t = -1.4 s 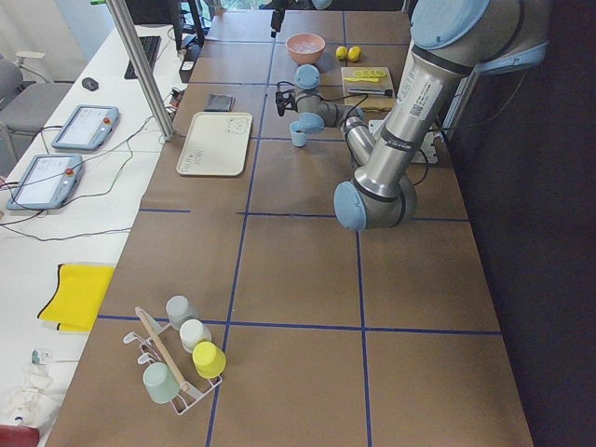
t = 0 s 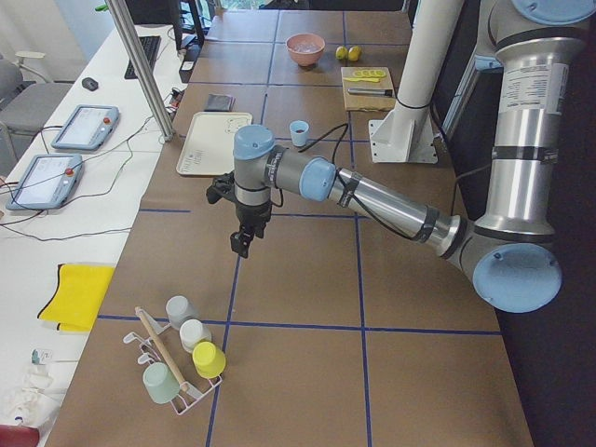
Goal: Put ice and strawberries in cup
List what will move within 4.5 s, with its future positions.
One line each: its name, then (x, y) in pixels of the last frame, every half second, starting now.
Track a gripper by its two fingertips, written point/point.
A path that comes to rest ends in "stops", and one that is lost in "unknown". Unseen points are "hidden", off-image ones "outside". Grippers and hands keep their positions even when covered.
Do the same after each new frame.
robot's left gripper: (245, 255)/(260, 237) (291, 308)/(300, 277) (307, 311)/(311, 276) (305, 317)/(306, 280) (293, 329)/(295, 293) (287, 335)/(291, 300) (287, 335)/(292, 299) (298, 331)/(302, 296) (309, 329)/(311, 295) (310, 318)/(311, 284)
robot's right gripper: (280, 2)/outside outside (284, 1)/outside (291, 5)/outside (295, 6)/outside stops

